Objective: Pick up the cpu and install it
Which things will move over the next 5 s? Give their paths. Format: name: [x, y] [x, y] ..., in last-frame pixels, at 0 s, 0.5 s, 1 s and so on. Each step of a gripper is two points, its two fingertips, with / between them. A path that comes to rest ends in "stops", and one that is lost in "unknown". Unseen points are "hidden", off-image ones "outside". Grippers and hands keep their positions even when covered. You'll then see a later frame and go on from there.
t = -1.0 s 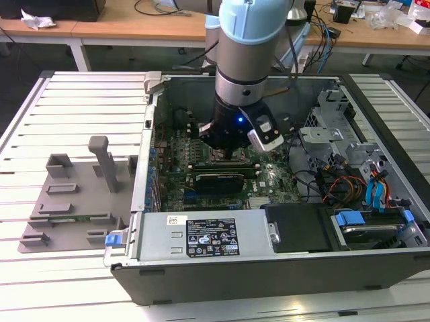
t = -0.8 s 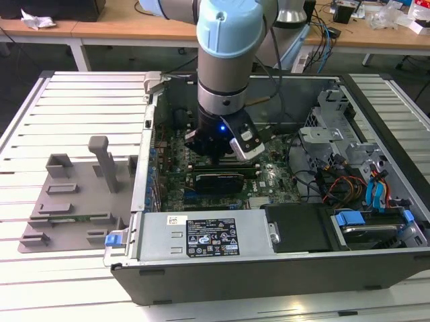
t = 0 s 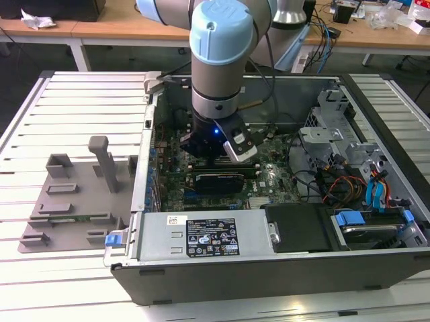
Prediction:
gripper: [211, 167]/[210, 167] [207, 166]/[207, 166] [207, 164]/[207, 164] [207, 163]/[207, 163] [214, 161]/[213, 161] [220, 157]/[220, 157] [224, 152]/[224, 152] [226, 148]/[226, 148] [228, 145]/[227, 145] [228, 143]/[228, 143] [229, 140]/[228, 140]

